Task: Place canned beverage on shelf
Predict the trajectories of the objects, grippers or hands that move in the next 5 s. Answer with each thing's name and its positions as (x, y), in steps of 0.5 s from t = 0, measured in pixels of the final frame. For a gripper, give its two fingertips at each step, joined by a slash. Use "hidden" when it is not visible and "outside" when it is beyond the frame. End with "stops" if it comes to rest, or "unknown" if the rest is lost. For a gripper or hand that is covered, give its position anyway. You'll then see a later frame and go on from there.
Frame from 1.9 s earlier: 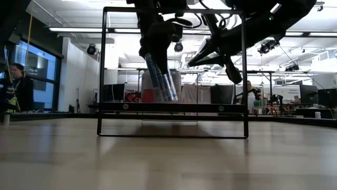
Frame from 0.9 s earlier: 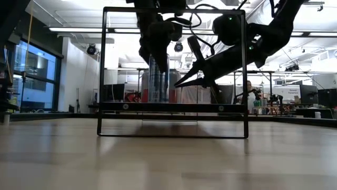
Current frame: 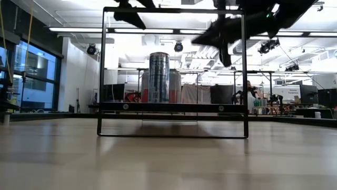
slim silver and blue can: (159, 79) (159, 79) (160, 79) (161, 80) (156, 71) (150, 61) (146, 62) (145, 62) (140, 71) (149, 80) (152, 81)
robot's left gripper: (145, 30)/(154, 15) (134, 68)/(142, 62) (143, 78)/(156, 71) (160, 79)/(174, 71) (162, 71)/(168, 67) (149, 56)/(157, 51) (147, 59)/(155, 54) (146, 59)/(154, 54) (141, 67)/(150, 62) (149, 76)/(159, 73) (152, 77)/(164, 75)
robot's right gripper: (192, 41)/(192, 41) (197, 34)/(197, 34) (198, 36)/(198, 36) (197, 37)/(197, 37) (197, 37)/(197, 37) (197, 36)/(197, 36) (197, 35)/(197, 35) (197, 35)/(197, 35) (204, 32)/(204, 32) stops

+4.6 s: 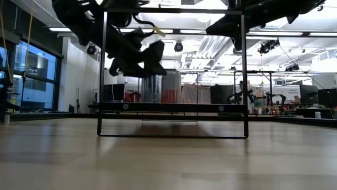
robot's left gripper: (151, 77)/(161, 75) (152, 77)/(164, 75) (152, 76)/(163, 75) (145, 60)/(161, 58) (144, 49)/(160, 45) (141, 35)/(156, 28) (157, 29)/(165, 8) (147, 55)/(147, 41) (141, 73)/(147, 70) (154, 80)/(159, 77) (156, 76)/(160, 74)
robot's right gripper: (206, 32)/(206, 32) (206, 34)/(206, 34) (206, 34)/(206, 34) (206, 34)/(206, 34) (206, 34)/(206, 34) (205, 30)/(205, 30) (213, 27)/(213, 27) (230, 30)/(230, 30) (229, 33)/(229, 33) stops

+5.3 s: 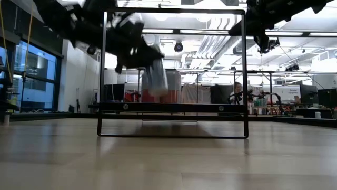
slim silver and blue can: (155, 72) (154, 77) (156, 80) (159, 81) stops
robot's left gripper: (155, 65)/(160, 59) (147, 58)/(156, 55) (155, 74)/(165, 74) (155, 76)/(167, 76) (153, 75)/(170, 74) (146, 54)/(165, 52) (150, 47)/(158, 30) (139, 64)/(149, 49) (137, 67)/(147, 53) (146, 66)/(149, 56) (161, 74)/(163, 66)
robot's right gripper: (229, 35)/(229, 35) (229, 39)/(229, 39) (230, 40)/(230, 40) (230, 40)/(230, 40) stops

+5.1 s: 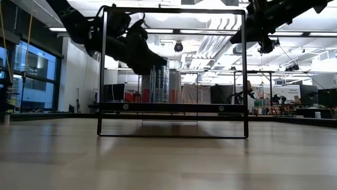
slim silver and blue can: (160, 81) (160, 80) (147, 75) (146, 77) (152, 82) stops
robot's left gripper: (164, 73)/(165, 64) (165, 70)/(165, 66) (149, 65)/(153, 61) (150, 66)/(156, 62) (155, 72)/(160, 70) (154, 73)/(159, 71) (153, 73)/(159, 71) (152, 70)/(160, 67) (149, 42)/(156, 33) (125, 24)/(127, 7) (119, 33)/(122, 17)
robot's right gripper: (231, 42)/(231, 42) (231, 43)/(231, 43) (232, 45)/(232, 45) (232, 45)/(232, 45) (233, 46)/(233, 46) (233, 46)/(233, 46) (233, 46)/(233, 46) (233, 46)/(233, 46) (233, 46)/(233, 46) (218, 31)/(218, 31) (180, 50)/(180, 50)

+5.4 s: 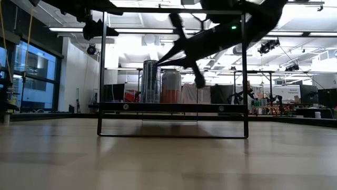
robot's left gripper: (119, 35)/(122, 17) (119, 35)/(122, 17) (118, 35)/(122, 17) (117, 37)/(121, 20) (116, 40)/(120, 22) (112, 53)/(121, 43) (138, 47)/(143, 41) (159, 59)/(160, 61) (160, 67)/(160, 67) (158, 69)/(157, 70) (156, 68)/(157, 68)
robot's right gripper: (157, 66)/(157, 66) (148, 76)/(148, 76) (152, 79)/(152, 79) (154, 82)/(154, 82) (159, 83)/(159, 83) (166, 78)/(166, 78) (190, 58)/(190, 58) (203, 48)/(203, 48) (207, 50)/(207, 50) stops

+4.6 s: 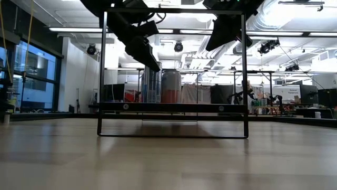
robot's left gripper: (158, 69)/(158, 70) (156, 67)/(157, 66) (151, 69)/(152, 70) (151, 69)/(153, 69) (152, 68)/(154, 68) (155, 41)/(158, 40) (141, 65)/(141, 65) (144, 66)/(144, 66) (147, 64)/(147, 64) (148, 70)/(148, 70) (150, 70)/(150, 70)

